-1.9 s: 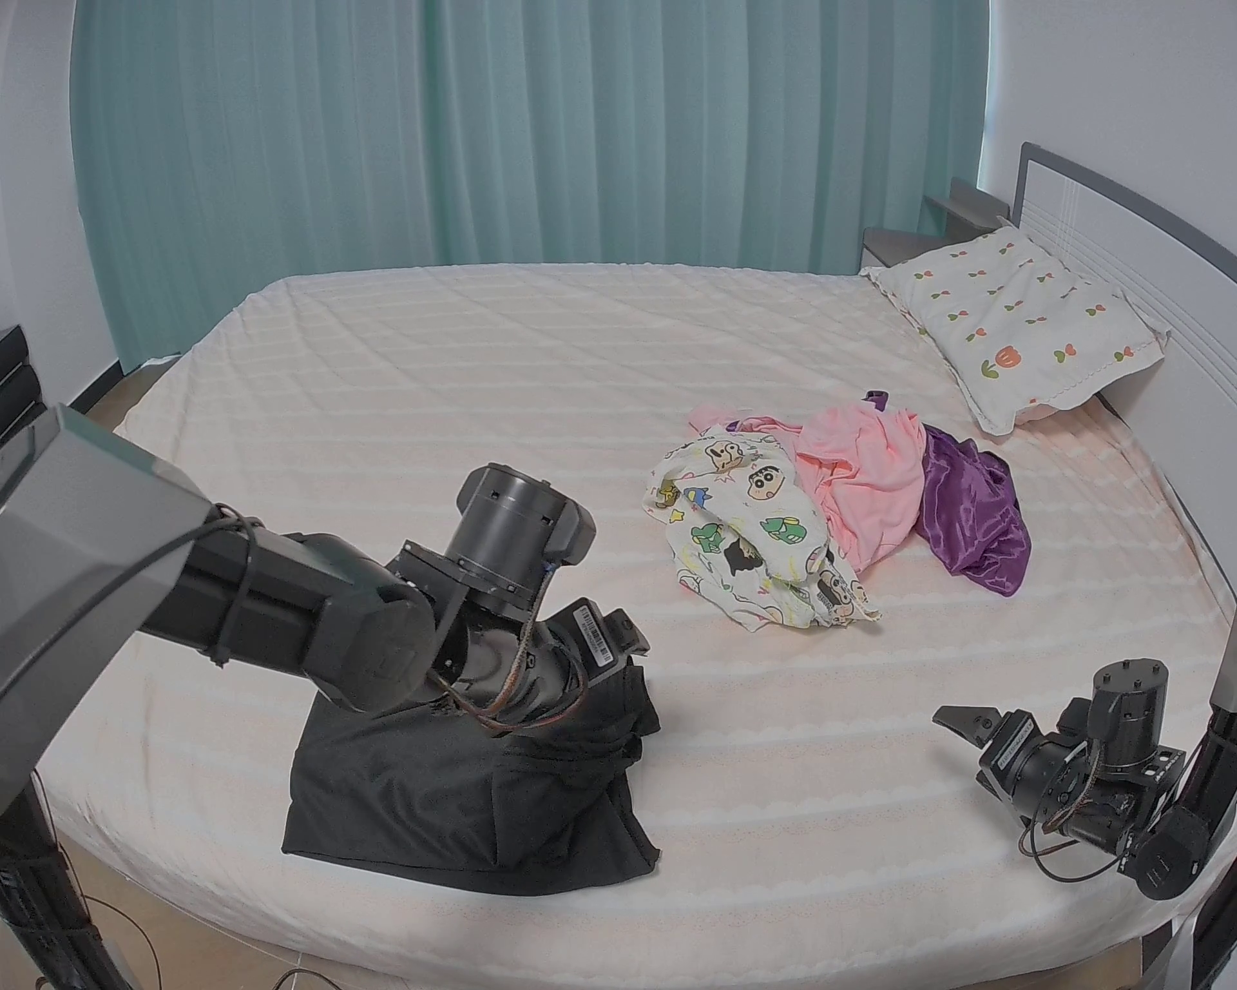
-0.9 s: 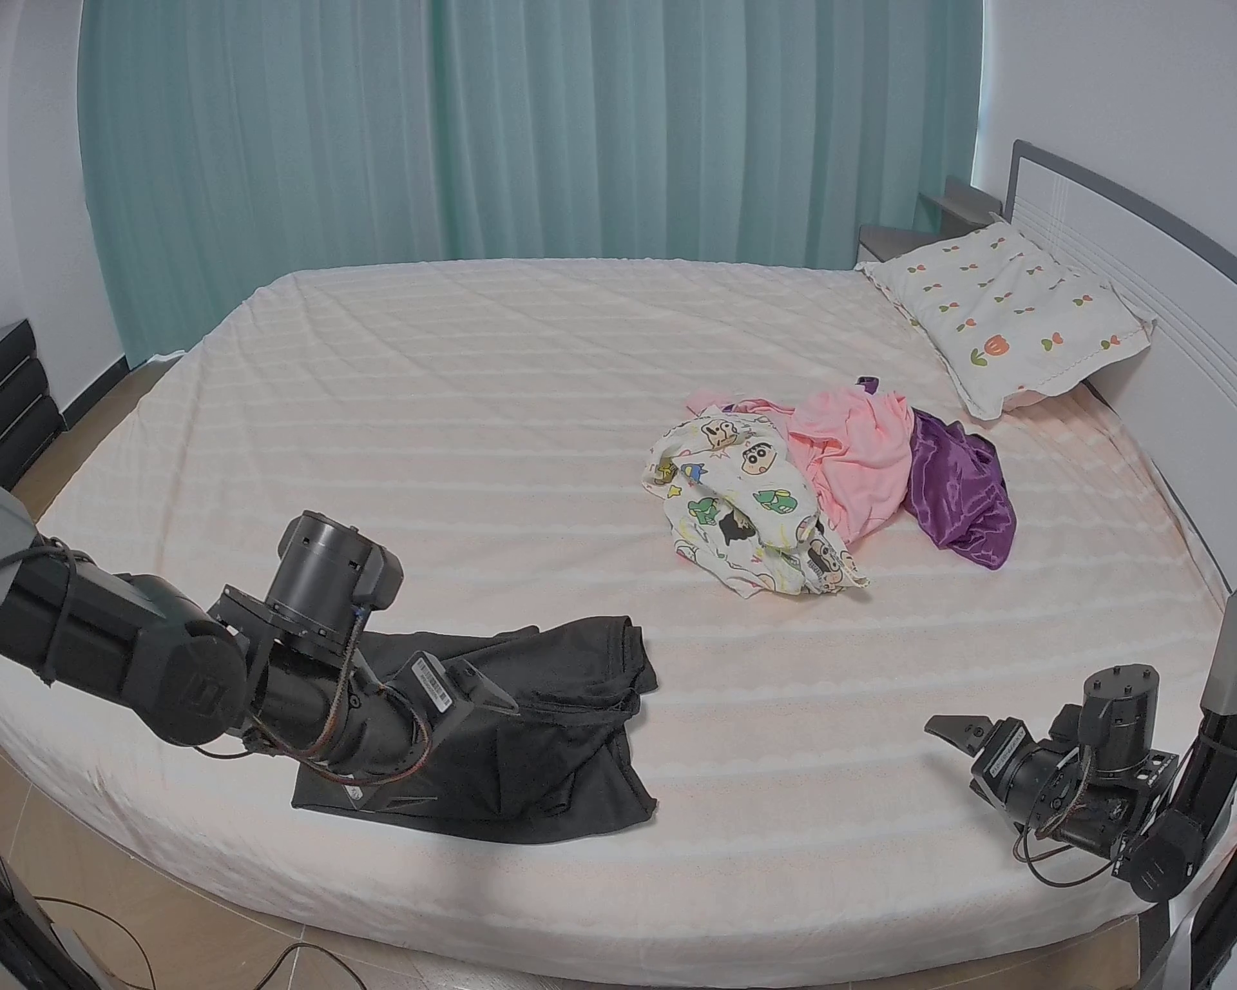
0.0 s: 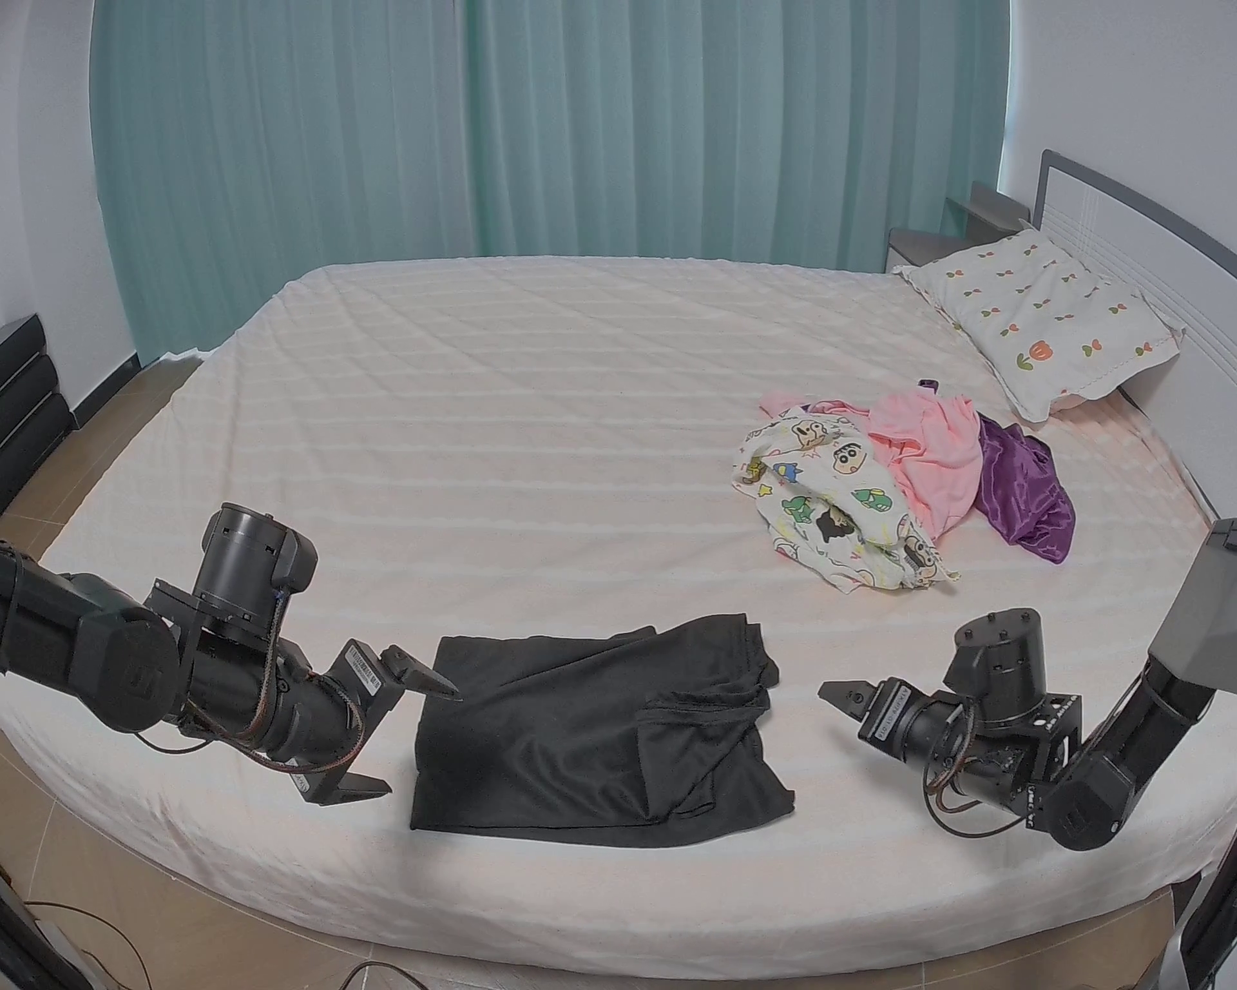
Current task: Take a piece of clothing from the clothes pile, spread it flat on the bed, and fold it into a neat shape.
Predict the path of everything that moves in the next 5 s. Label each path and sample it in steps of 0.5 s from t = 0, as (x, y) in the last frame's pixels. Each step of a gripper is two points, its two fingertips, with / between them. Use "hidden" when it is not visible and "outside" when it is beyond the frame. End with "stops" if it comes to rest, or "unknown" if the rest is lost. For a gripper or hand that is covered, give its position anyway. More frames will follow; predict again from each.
black trousers: (599, 735) (700, 733) (707, 744) (706, 744) (705, 744) (705, 744) (709, 744) stops
robot's left gripper: (390, 786)/(456, 696) (388, 793)/(452, 704) (388, 797)/(452, 709) (389, 798)/(453, 711) (390, 800)/(454, 712) (392, 802)/(456, 715) (392, 804)/(456, 718) (392, 805)/(457, 719) (392, 806)/(457, 720) (401, 813)/(466, 727) (406, 820)/(473, 735)
robot's right gripper: (829, 684)/(899, 727) (769, 679)/(860, 703) (765, 698)/(863, 700) (841, 747)/(934, 746) (902, 752)/(983, 763) (872, 735)/(940, 770) (874, 755)/(882, 759) (899, 770)/(904, 772) (874, 694)/(936, 735) (828, 587)/(886, 636) (845, 618)/(848, 620)

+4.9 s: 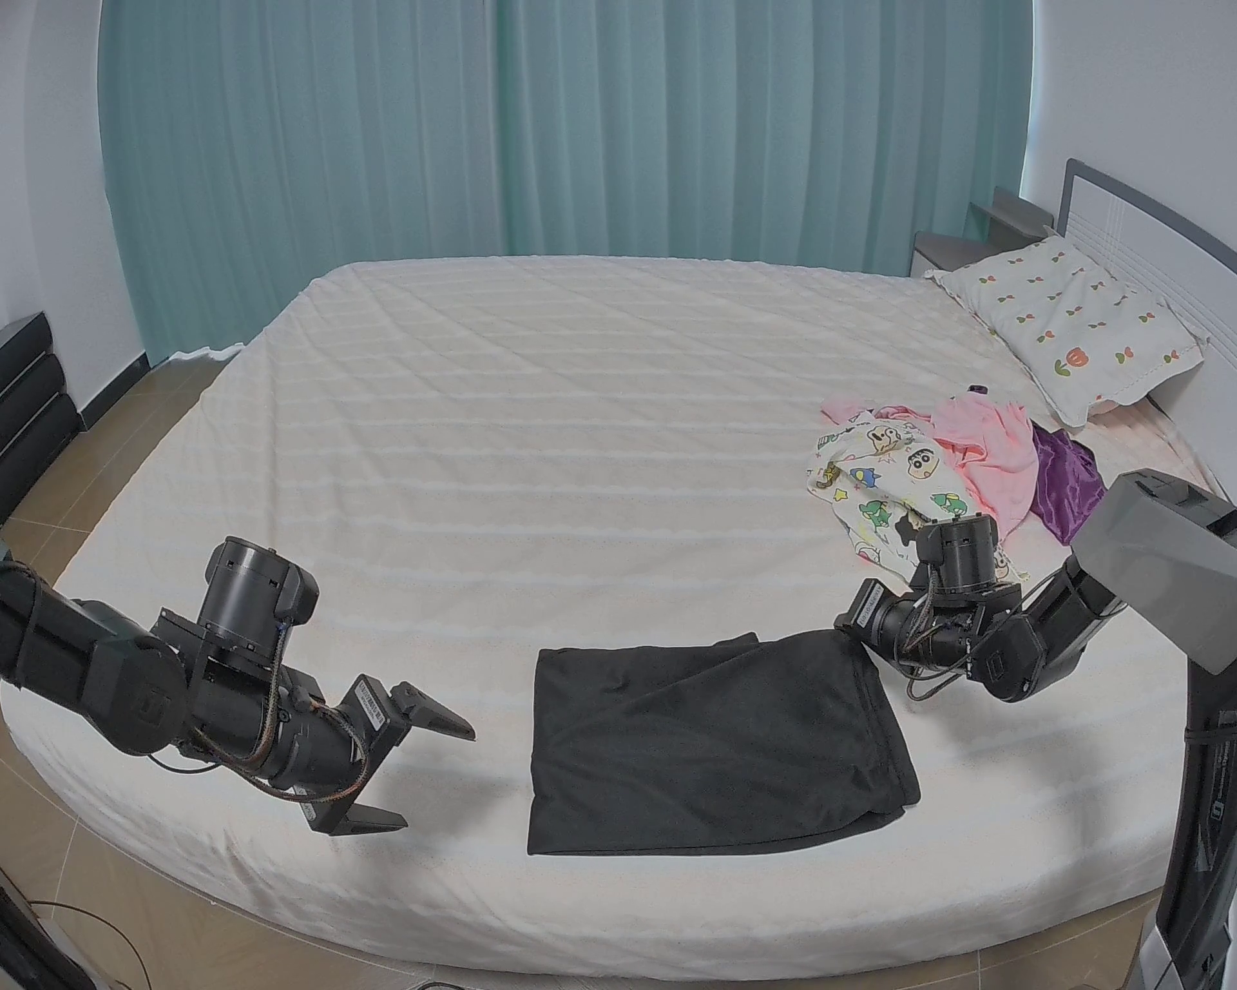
black trousers: (717, 744) (719, 744) (719, 744) (719, 744) (718, 744) (716, 744) (716, 747) (723, 753) (732, 757) (743, 761) (692, 768)
robot's right gripper: (840, 615)/(846, 620) (854, 615)/(857, 618) (843, 596)/(893, 650) (822, 659)/(877, 695) (776, 681)/(830, 709) (775, 713)/(782, 716) (789, 708)/(795, 711) (806, 708)/(812, 712) (819, 714)/(825, 718) (835, 717)/(840, 721) (817, 714)/(863, 744)

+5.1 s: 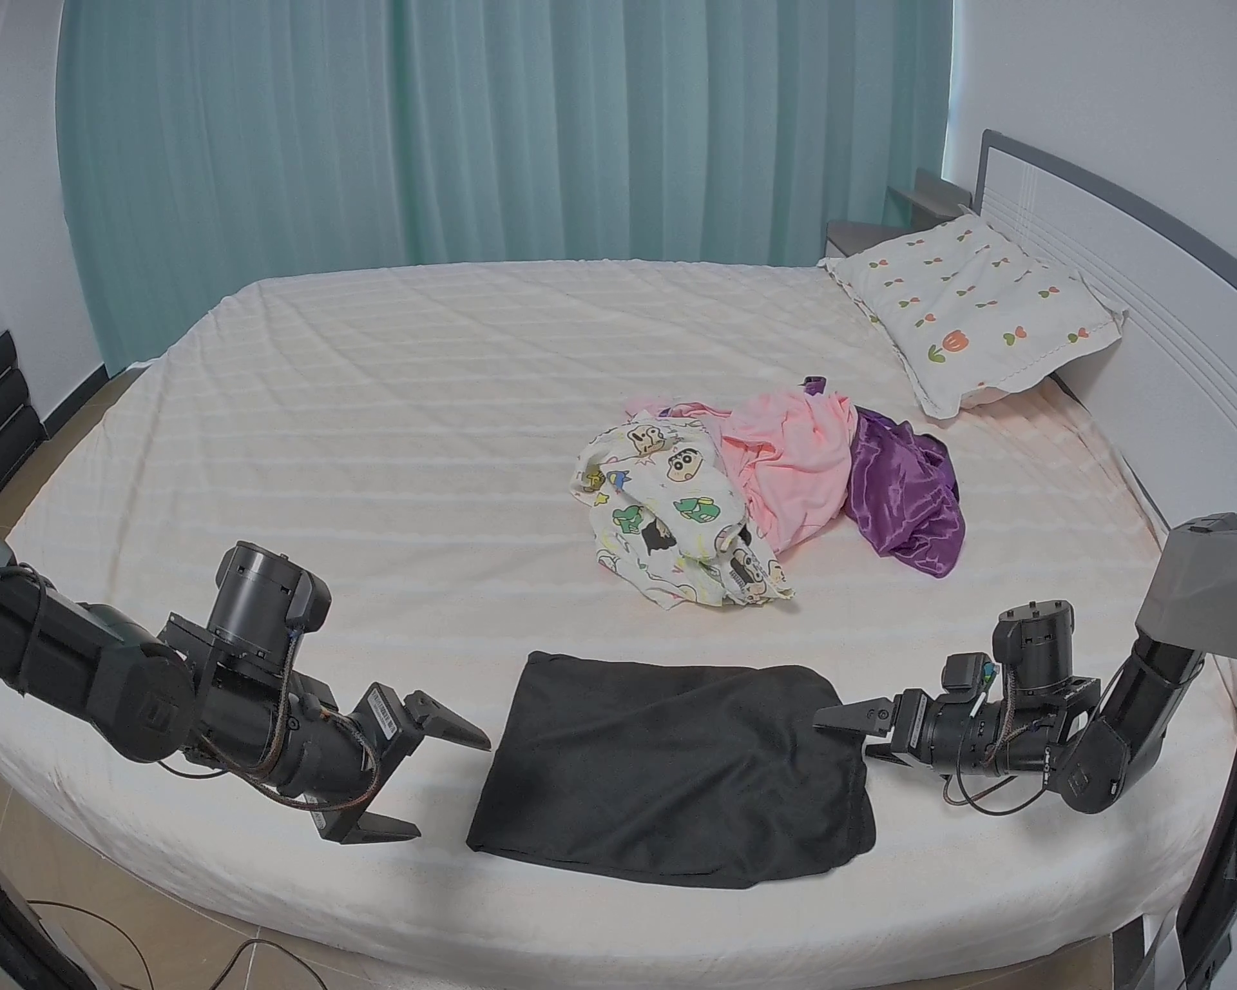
robot's right gripper: (819, 711)/(869, 743) (824, 676)/(866, 727) (818, 691)/(823, 700) (840, 663)/(841, 667) (837, 639)/(877, 695) (832, 734)/(878, 769) (828, 775)/(873, 804) (853, 805)/(873, 818) (870, 817)/(872, 819) (877, 832)/(880, 833) (872, 782)/(919, 802)

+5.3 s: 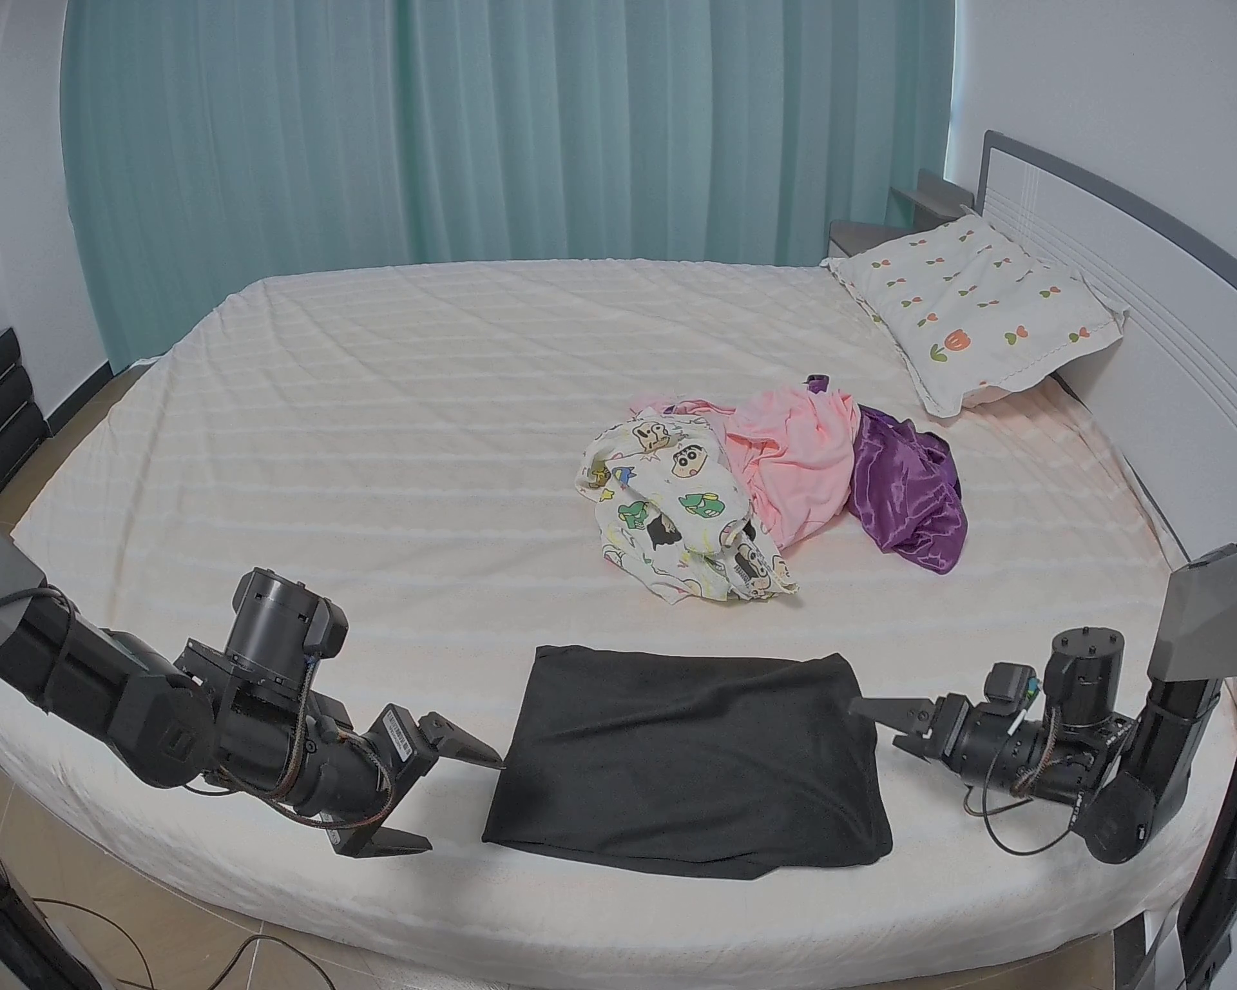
robot's left gripper: (431, 843)/(500, 763) (431, 844)/(501, 765) (431, 846)/(501, 767) (431, 844)/(500, 765) (430, 844)/(499, 765) (422, 829)/(491, 748) (335, 746)/(405, 667) (149, 695)/(206, 636) outside/(33, 671) outside outside/(6, 765)
robot's right gripper: (858, 700)/(899, 736) (762, 630)/(806, 675) (772, 617)/(811, 666) (797, 597)/(832, 650) (784, 721)/(825, 767) (799, 705)/(837, 751) (931, 630)/(970, 675) (1086, 670)/(1140, 689) (1201, 725)/outside (1190, 817)/outside (1167, 829)/(1232, 788)

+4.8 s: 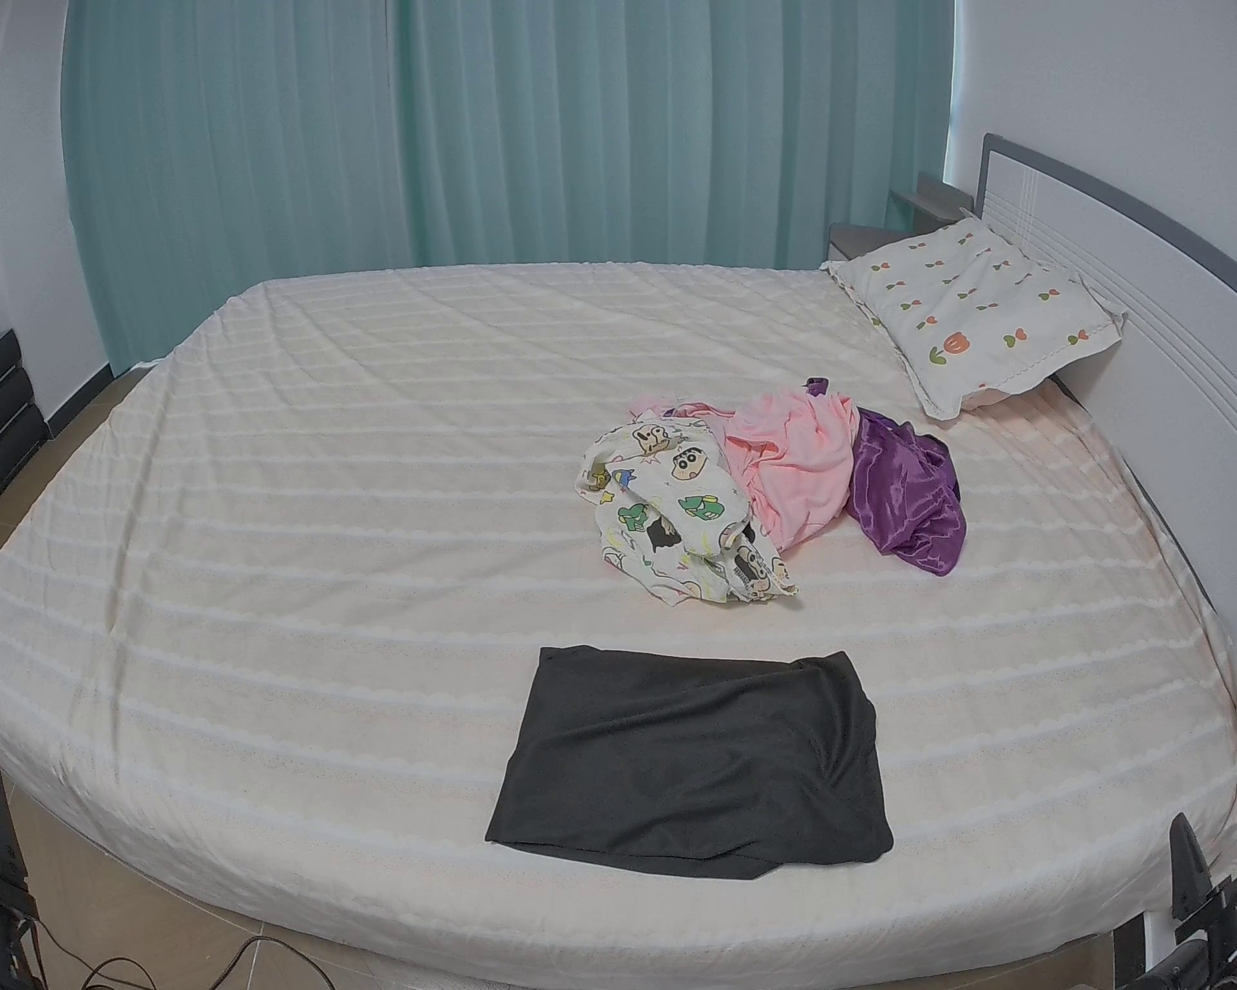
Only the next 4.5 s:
robot's left gripper: outside outside/(46, 796) (24, 810)/(94, 828) (40, 809)/(120, 849) (13, 800)/(102, 837) (63, 826)/(155, 880) stops
robot's right gripper: (1185, 811)/outside (1164, 832)/(1230, 789) stops

